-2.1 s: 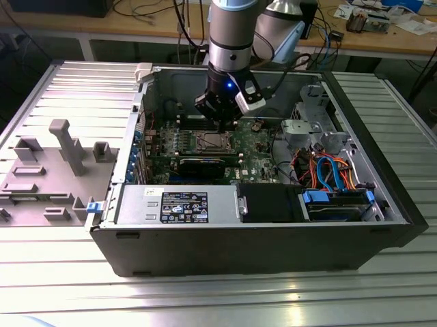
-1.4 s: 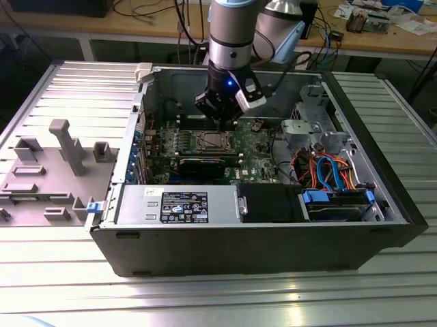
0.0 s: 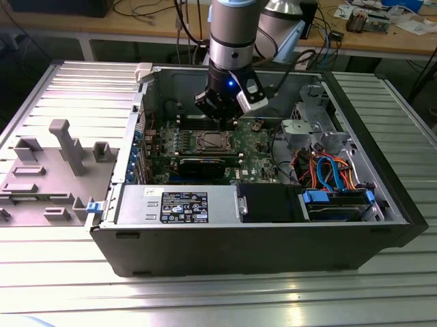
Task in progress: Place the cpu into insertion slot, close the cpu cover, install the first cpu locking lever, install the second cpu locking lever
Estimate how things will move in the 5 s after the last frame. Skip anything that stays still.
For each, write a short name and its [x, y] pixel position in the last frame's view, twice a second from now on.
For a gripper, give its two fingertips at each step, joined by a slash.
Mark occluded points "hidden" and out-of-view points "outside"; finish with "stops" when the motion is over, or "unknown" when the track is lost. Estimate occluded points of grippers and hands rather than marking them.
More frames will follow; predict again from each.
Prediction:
gripper: [222, 129]/[222, 129] [223, 131]/[222, 131] [223, 134]/[223, 134] [223, 137]/[223, 137] [222, 138]/[221, 138] [219, 139]/[219, 139] stops

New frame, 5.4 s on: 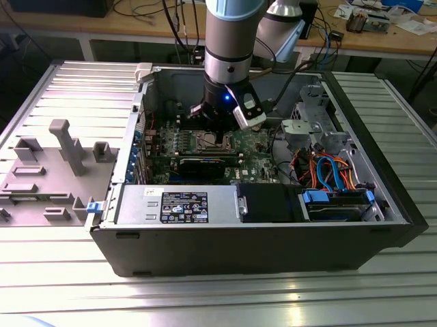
metal cpu locking lever: [208, 142] [208, 142] [208, 142] [208, 142] [206, 142] [204, 143] [202, 143] [201, 144] [200, 144] stops
gripper: [219, 141]/[219, 141] [219, 141]/[219, 141] [218, 142]/[218, 142] [218, 143]/[218, 143] [215, 142]/[215, 142] [212, 143]/[212, 143] [207, 144]/[206, 144] [206, 146]/[206, 146] [206, 147]/[206, 147] [203, 146]/[203, 146] [201, 147]/[201, 147]

